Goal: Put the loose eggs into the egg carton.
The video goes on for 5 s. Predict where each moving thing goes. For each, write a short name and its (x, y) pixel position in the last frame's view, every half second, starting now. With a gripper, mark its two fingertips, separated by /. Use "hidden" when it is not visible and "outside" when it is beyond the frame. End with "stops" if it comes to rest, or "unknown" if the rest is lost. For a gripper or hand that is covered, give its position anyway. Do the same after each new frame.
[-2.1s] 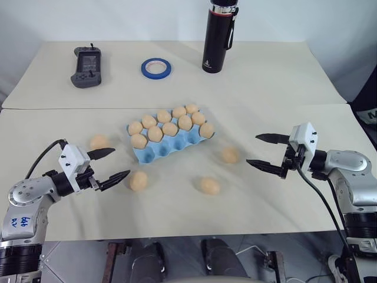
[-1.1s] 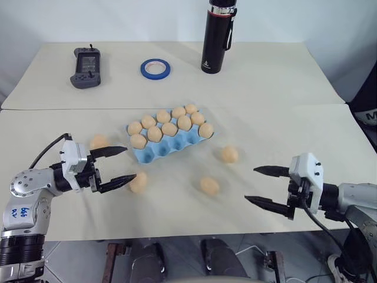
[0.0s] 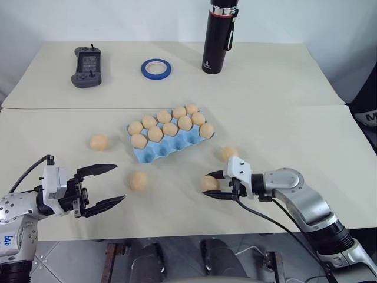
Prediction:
light brown egg: (210, 184) (207, 128) (195, 127) (184, 136) (186, 136) (189, 136) (189, 136) (188, 136) (185, 136) stops
light brown egg: (230, 154) (229, 154) (226, 154) (222, 153) (224, 153) (226, 153) (225, 153) (225, 153) (200, 117) (168, 136) (169, 143)
light brown egg: (138, 181) (137, 181) (134, 183) (130, 185) (132, 183) (135, 182) (135, 182) (134, 182) (131, 184) stops
light brown egg: (99, 143) (98, 143) (93, 145) (88, 147) (91, 146) (94, 144) (95, 144) (93, 144) (90, 146) stops
left gripper: (117, 166)/(125, 196) (120, 159)/(128, 189) (119, 154)/(129, 184) (117, 152)/(129, 181) (109, 150)/(122, 178) (99, 148)/(114, 175) (96, 145)/(112, 172) (94, 147)/(111, 174) (91, 149)/(109, 174) (88, 151)/(107, 176) (82, 153)/(103, 177)
right gripper: (206, 175)/(202, 192) (207, 120)/(197, 136) (196, 114)/(185, 132) (186, 118)/(176, 140) (226, 134)/(216, 157) (258, 147)/(249, 171) (228, 137)/(216, 157) (223, 144)/(215, 156) (200, 109)/(189, 123) (167, 126)/(157, 141) (174, 127)/(165, 151)

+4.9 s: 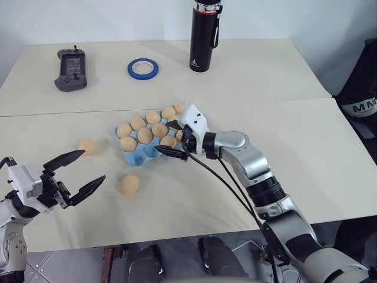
light brown egg: (183, 136) (185, 136) (188, 136) (189, 136) (188, 136) (194, 136) stops
light brown egg: (168, 143) (171, 143) (173, 142) (174, 142) (173, 143) (180, 141) stops
light brown egg: (130, 185) (132, 184) (135, 183) (137, 183) (138, 186) (154, 151) (158, 140) (163, 145) (166, 148) stops
light brown egg: (87, 147) (90, 146) (93, 145) (94, 145) (93, 146) (101, 142) (104, 141) (104, 141) (103, 141) (102, 142) (100, 142)
left gripper: (85, 150)/(106, 175) (84, 161)/(109, 182) (107, 171)/(135, 187) (124, 174)/(149, 185) (131, 179)/(147, 184) (147, 147)/(164, 150) (153, 133)/(169, 141) (117, 154)/(140, 167) (77, 166)/(100, 178) (79, 145)/(103, 155) (84, 128)/(109, 137)
right gripper: (165, 124)/(154, 146) (201, 135)/(198, 163) (225, 141)/(225, 168) (234, 143)/(234, 169) (233, 143)/(232, 169) (234, 141)/(233, 167) (240, 144)/(237, 170) (239, 143)/(236, 169) (238, 143)/(234, 168) (236, 142)/(232, 168) (235, 141)/(231, 167)

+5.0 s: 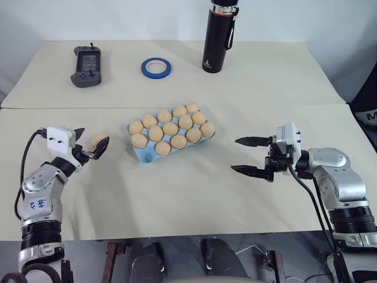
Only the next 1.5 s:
light brown egg: (100, 142) (100, 141) (143, 136) (149, 152)
left gripper: (84, 128)/(109, 137) (93, 137)/(111, 140) (138, 129)/(154, 140) (146, 133)/(158, 154)

